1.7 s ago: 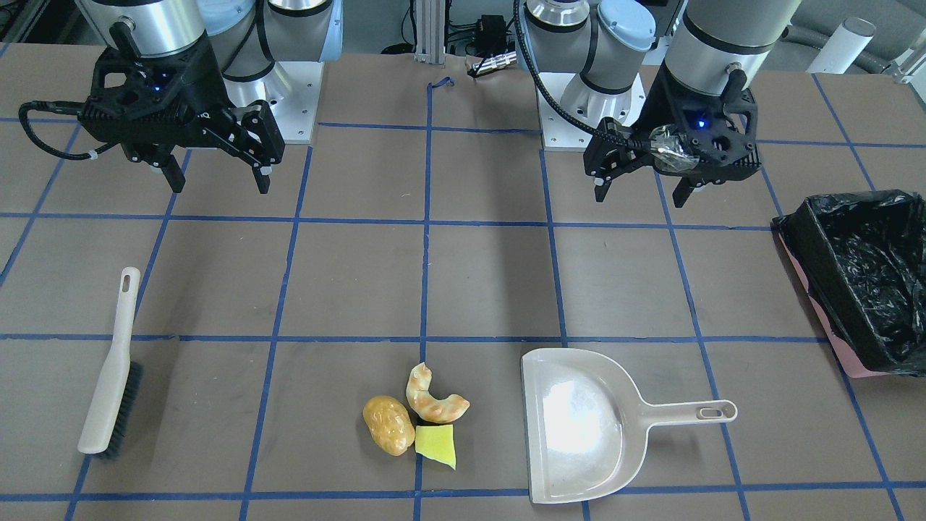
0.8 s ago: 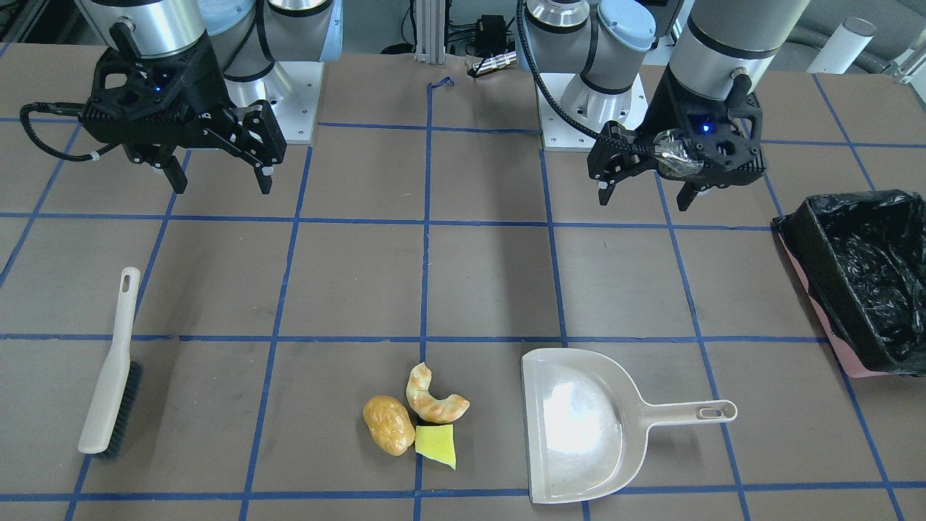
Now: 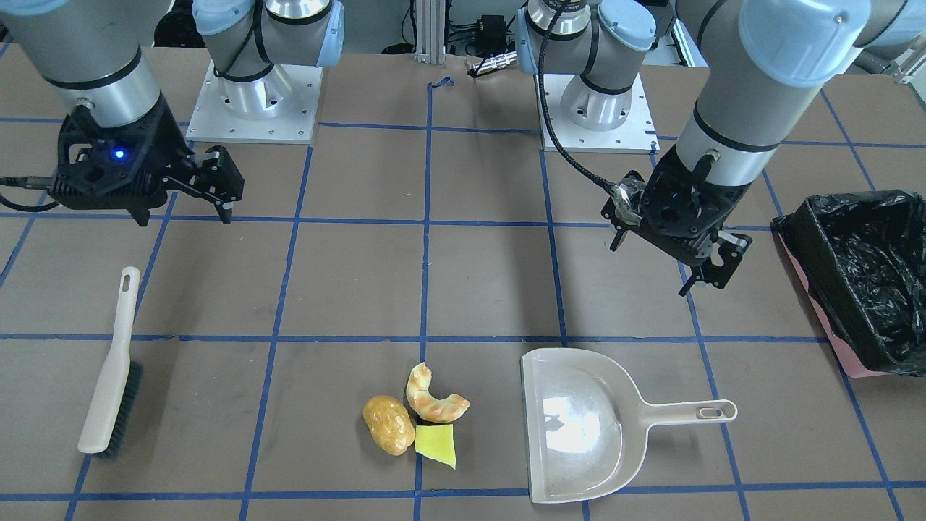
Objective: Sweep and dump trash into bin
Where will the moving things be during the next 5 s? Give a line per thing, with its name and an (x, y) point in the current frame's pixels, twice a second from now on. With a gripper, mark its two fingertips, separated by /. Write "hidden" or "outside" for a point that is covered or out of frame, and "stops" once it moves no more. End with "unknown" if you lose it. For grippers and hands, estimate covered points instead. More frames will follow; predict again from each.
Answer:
white hand brush: (113, 372) (113, 372) (113, 372) (113, 372) (113, 372) (113, 372) (115, 371) (120, 370) (164, 369) (212, 368) (267, 368)
robot's left gripper: (679, 290)/(617, 250) (695, 358)/(654, 302) (694, 429)/(674, 366) (726, 451)/(704, 388) (719, 444)/(694, 384) (708, 439)/(686, 383) (701, 434)/(683, 387) (695, 425)/(685, 399) (693, 425)/(685, 404) (684, 428)/(676, 407) (683, 427)/(676, 406)
robot's right gripper: (226, 220)/(150, 222) (149, 244)/(82, 251) (150, 286)/(89, 294) (153, 299)/(95, 306) (154, 296)/(103, 302) (154, 295)/(118, 299) (144, 298)/(125, 300) (139, 295)/(123, 297) (170, 277)/(152, 278) (253, 281)/(235, 280) (336, 293)/(320, 290)

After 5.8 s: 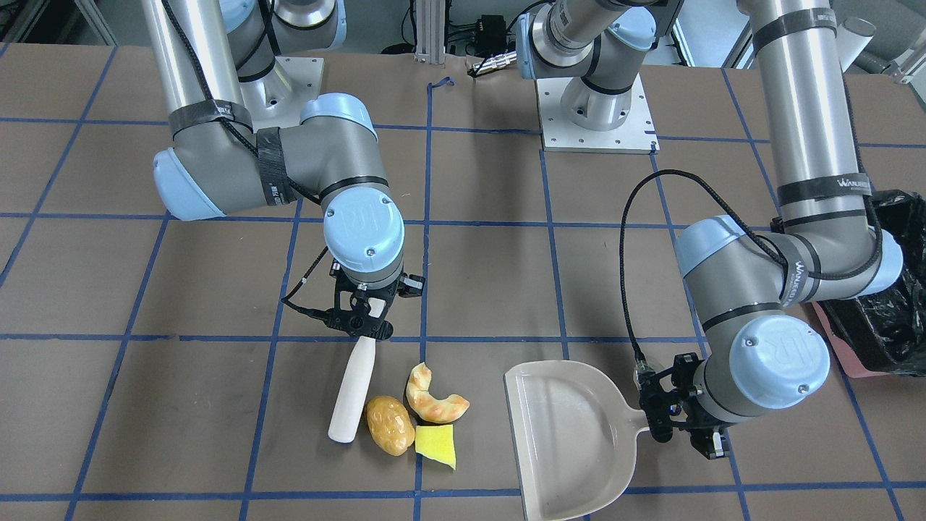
white hand brush: (357, 369) (410, 369) (463, 369) (508, 367) (545, 363) (541, 362) (477, 396) (410, 457) (417, 485) (472, 488) (508, 464)
golden-brown potato: (389, 424) (434, 441) (478, 458) (502, 468) (505, 472) (506, 473) (506, 473) (506, 473) (507, 473) (512, 470) (544, 453)
curved croissant: (431, 398) (466, 403) (501, 407) (532, 412) (558, 416) (570, 418) stops
yellow-green sponge piece: (437, 444) (479, 462) (522, 479) (545, 488) (549, 488) (551, 488) (551, 488) (551, 488) (552, 487) (555, 485) (572, 483)
robot's right gripper: (400, 293)/(385, 289) (433, 297)/(419, 293) (476, 299)/(461, 297) (531, 293)/(516, 293) (562, 284)/(546, 284) (547, 270)/(531, 270) (469, 304)/(452, 304) (407, 353)/(389, 356) (417, 393)/(400, 397) (471, 368)/(455, 372) (523, 339)/(507, 341)

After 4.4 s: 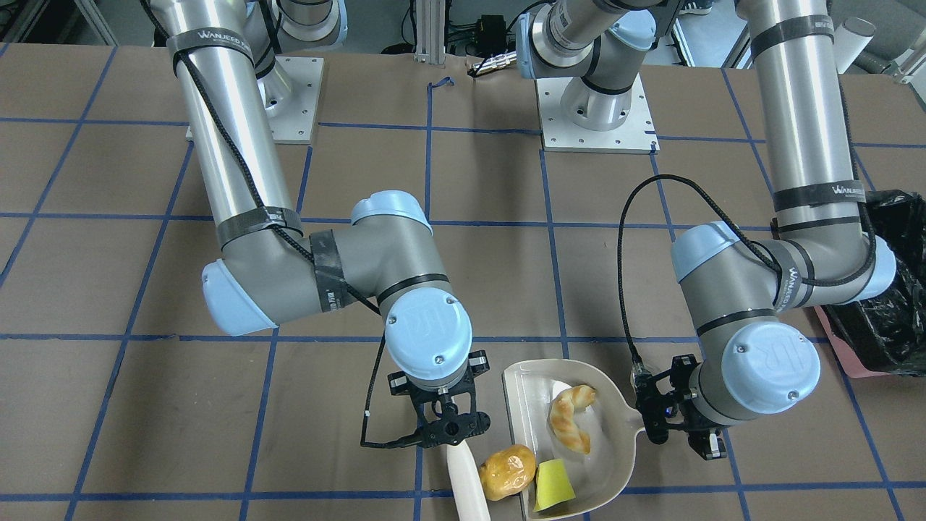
white hand brush: (467, 491) (504, 467) (524, 443) (533, 423) (501, 423) (413, 456) (325, 460) (237, 430) (149, 400) (98, 381) (99, 378)
white dustpan: (580, 436) (580, 436) (579, 436) (577, 436) (577, 436) (576, 436) (598, 425) (645, 400) (693, 376) (747, 348) (809, 313)
golden-brown potato: (508, 472) (540, 455) (561, 448) (572, 444) (555, 444) (552, 444) (572, 433) (619, 408) (667, 384) (722, 354) (788, 318)
curved croissant: (572, 417) (574, 417) (579, 415) (583, 414) (581, 415) (579, 415) (598, 406) (643, 385) (689, 364) (743, 338) (809, 302)
yellow-green sponge piece: (553, 485) (570, 484) (577, 486) (579, 487) (567, 486) (564, 487) (584, 477) (632, 453) (679, 430) (734, 399) (799, 359)
robot's left gripper: (680, 427)/(674, 405) (682, 426)/(675, 405) (680, 426)/(674, 405) (678, 426)/(671, 405) (677, 426)/(671, 405) (675, 427)/(668, 405) (685, 428)/(678, 406) (726, 424)/(718, 402) (787, 402)/(780, 380) (855, 358)/(847, 337) outside
robot's right gripper: (464, 372)/(448, 376) (516, 342)/(500, 344) (550, 323)/(534, 325) (526, 327)/(510, 329) (503, 324)/(487, 326) (460, 340)/(444, 341) (331, 365)/(314, 363) (184, 324)/(167, 323) (130, 309)/(112, 309) (132, 301)/(115, 301) (130, 298)/(113, 298)

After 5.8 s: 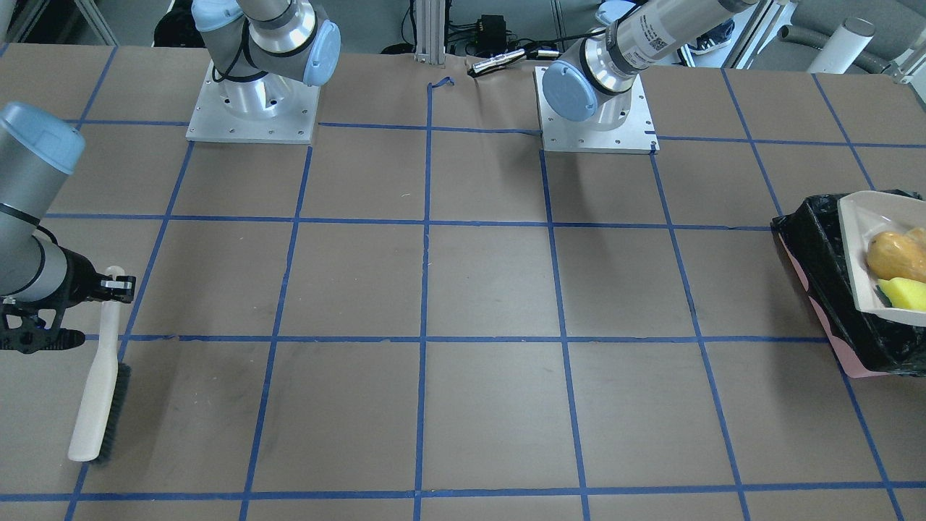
white dustpan: (912, 256) (917, 260) (923, 263) (925, 268) (925, 270) (925, 264) (925, 258) (925, 255) (925, 252) stops
golden-brown potato: (897, 258) (909, 255) (920, 253) (925, 254) (925, 254) (925, 244) (925, 234) (902, 240) (862, 255) (839, 265) (839, 265)
curved croissant: (917, 245) hidden hidden hidden hidden hidden hidden hidden hidden (870, 268) (868, 268)
yellow-green sponge piece: (906, 294) (914, 289) (922, 285) (924, 285) (922, 284) (922, 273) (922, 263) (920, 258) (917, 257) (917, 254) (921, 250)
robot's right gripper: (130, 298)/(113, 298) (131, 299)/(115, 298) (134, 299)/(118, 299) (138, 300)/(119, 300) (139, 300)/(118, 300) (146, 300)/(106, 300) (143, 300)/(83, 297) (105, 271)/(36, 266) (50, 222)/outside (92, 212)/(8, 203) (229, 191)/(146, 189)

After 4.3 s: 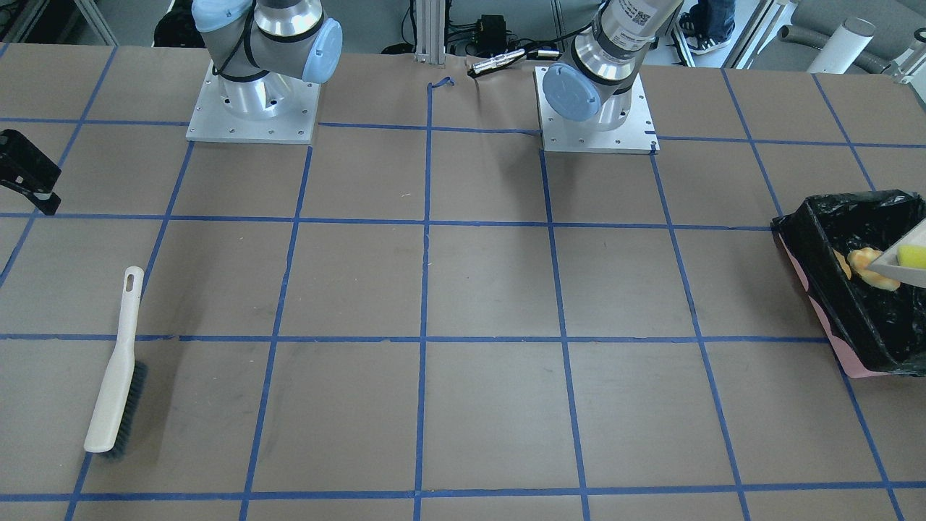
white dustpan: (925, 250) (925, 248) (925, 246) (925, 243) (925, 241) (925, 240) (925, 238) (908, 242) (878, 250) (842, 263) (762, 319)
yellow-green sponge piece: (916, 256) (919, 252) (923, 248) (925, 243) (916, 242) (888, 254) (866, 260) hidden hidden hidden hidden
robot's left gripper: outside outside outside outside outside outside outside outside outside outside (852, 362)/(847, 341)
robot's right gripper: (54, 211)/outside (185, 205)/(101, 200) (250, 177)/(166, 177) (260, 173)/(177, 175) (265, 171)/(183, 175) (255, 170)/(171, 178) (259, 173)/(178, 181) (264, 173)/(185, 182) stops

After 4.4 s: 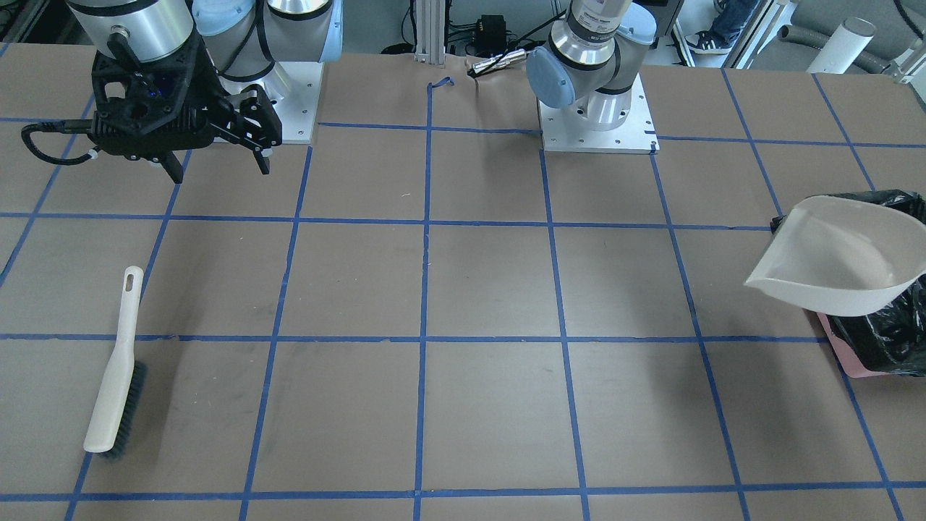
white dustpan: (852, 256) (772, 312) (692, 368) (626, 413) (613, 420) (600, 428) stops
robot's left gripper: outside (867, 355)/(863, 335) (768, 401)/(763, 379) (732, 421)/(726, 399) (718, 421)/(710, 400) (698, 419)/(690, 399) (693, 417)/(685, 394) (698, 421)/(684, 381) (685, 367)/(671, 324) (693, 287)/(667, 244) (722, 221)/(662, 177)

